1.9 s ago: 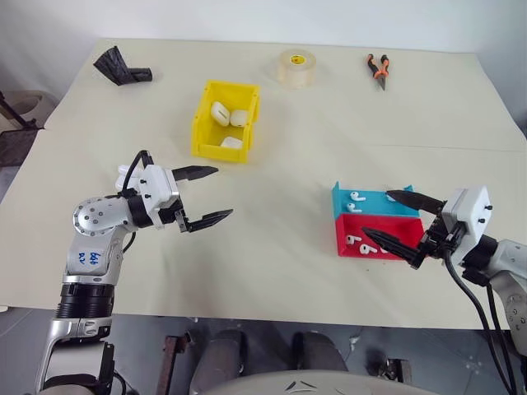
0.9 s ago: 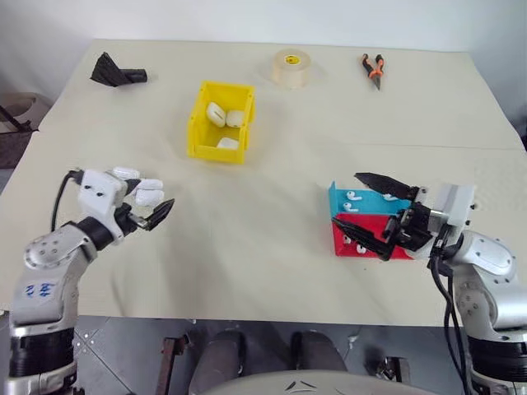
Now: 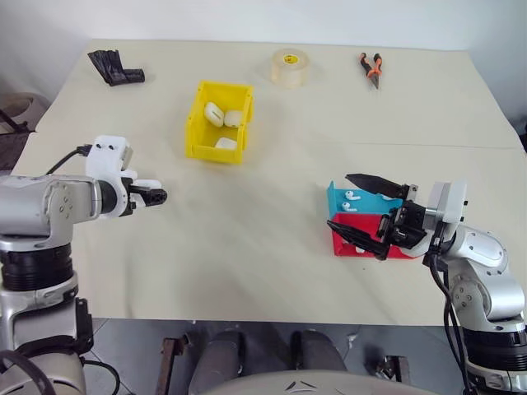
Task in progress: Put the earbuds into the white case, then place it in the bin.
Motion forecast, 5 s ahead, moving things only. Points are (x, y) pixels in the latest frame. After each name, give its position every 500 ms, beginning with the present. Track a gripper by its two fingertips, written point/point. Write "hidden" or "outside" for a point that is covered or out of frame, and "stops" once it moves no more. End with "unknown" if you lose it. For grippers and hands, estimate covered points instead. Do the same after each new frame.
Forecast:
white earbud charging case: (149, 193) (155, 193) (162, 193) (208, 193) (270, 210) (313, 224) (315, 235) stops
left gripper: (143, 194)/(166, 196) (150, 196)/(175, 197) (156, 195)/(180, 199) (202, 188)/(223, 202) (273, 197)/(283, 227) (323, 206)/(323, 248) (327, 218)/(323, 260) stops
right gripper: (345, 176)/(327, 221) (345, 180)/(326, 225) (345, 178)/(326, 223) (366, 185)/(346, 230) (416, 203)/(393, 250) (432, 224)/(414, 270) (391, 238)/(390, 283) (385, 233)/(390, 271) (385, 238)/(390, 258) stops

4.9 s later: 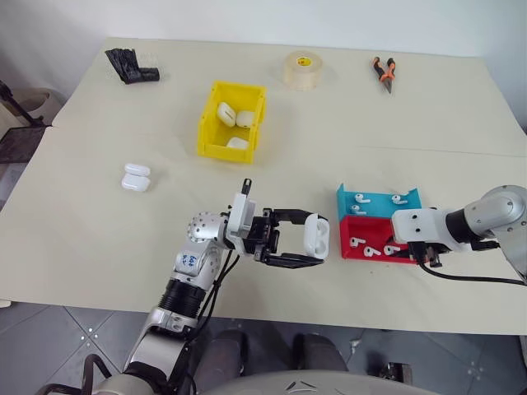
white earbud charging case: (317, 237) (317, 237) (316, 236) (314, 232) (312, 222) (311, 217) (311, 217) (311, 217) (310, 218) (310, 221) (313, 218)
white earbud: (391, 250) (390, 249) (387, 245) (374, 197) (342, 179) (323, 188) (320, 195) (319, 201) (320, 203) (324, 211) (326, 211)
left gripper: (328, 220)/(324, 261) (328, 220)/(324, 261) (327, 220)/(322, 261) (325, 217)/(320, 257) (321, 207)/(318, 247) (319, 202)/(318, 243) (319, 202)/(319, 243) (318, 203)/(318, 243) (317, 204)/(316, 244) (317, 207)/(316, 248) (322, 204)/(320, 245)
right gripper: (385, 241)/(389, 255) (383, 241)/(386, 253) (382, 238)/(383, 249) (372, 190)/(367, 203) (340, 171)/(332, 185) (321, 180)/(313, 193) (319, 188)/(312, 200) (318, 193)/(311, 206) (318, 193)/(310, 208) (332, 177)/(312, 216) (326, 180)/(312, 222)

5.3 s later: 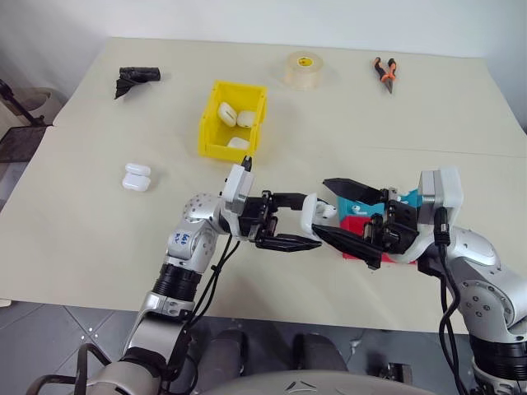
white earbud: (327, 211) (325, 211) (326, 212) (320, 210) (315, 210) (311, 211) (312, 209) (312, 208) stops
white earbud: (400, 201) hidden (400, 201) (400, 201) (400, 201) (400, 201) (400, 201) (401, 201) (401, 202) (397, 192) (391, 170)
right gripper: (323, 182)/(311, 225) (357, 182)/(343, 216) (340, 210)/(338, 216) (333, 214)/(329, 222) (381, 210)/(371, 236) (409, 180)/(395, 218) (405, 186)/(396, 216) (400, 191)/(398, 213) (397, 196)/(398, 211) (394, 187)/(393, 198) (388, 164)/(385, 176)

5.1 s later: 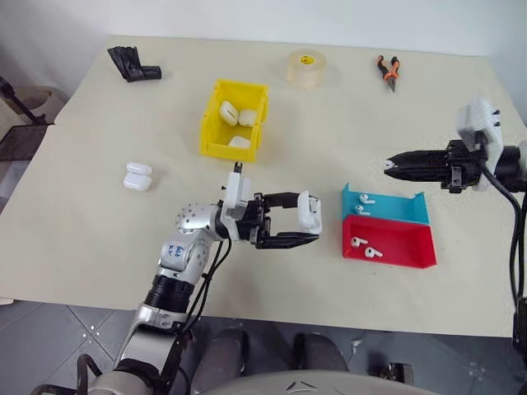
white earbud charging case: (310, 213) (318, 205) (317, 205) (315, 204) (305, 204) (311, 213) (277, 182) (231, 139) (228, 113) (233, 121) (232, 128)
white earbud: (314, 205) (322, 197) (322, 197) (320, 196) hidden hidden hidden hidden hidden hidden hidden
white earbud: (390, 165) (347, 182) (328, 199) (319, 209) hidden hidden hidden hidden hidden hidden hidden
left gripper: (317, 197)/(319, 236) (325, 191)/(327, 229) (324, 192)/(325, 229) (321, 191)/(323, 228) (310, 190)/(313, 225) (313, 198)/(317, 233) (274, 170)/(286, 195) (221, 133)/(245, 146) (216, 109)/(245, 115) (228, 125)/(253, 138) (233, 160)/(245, 198)
right gripper: (387, 160)/(384, 172) (347, 177)/(341, 188) (328, 194)/(322, 206) (322, 201)/(316, 221) (335, 198)/(329, 220) (312, 209)/(309, 217) (342, 201)/(329, 215) (388, 188)/(361, 213) (398, 177)/(364, 207) stops

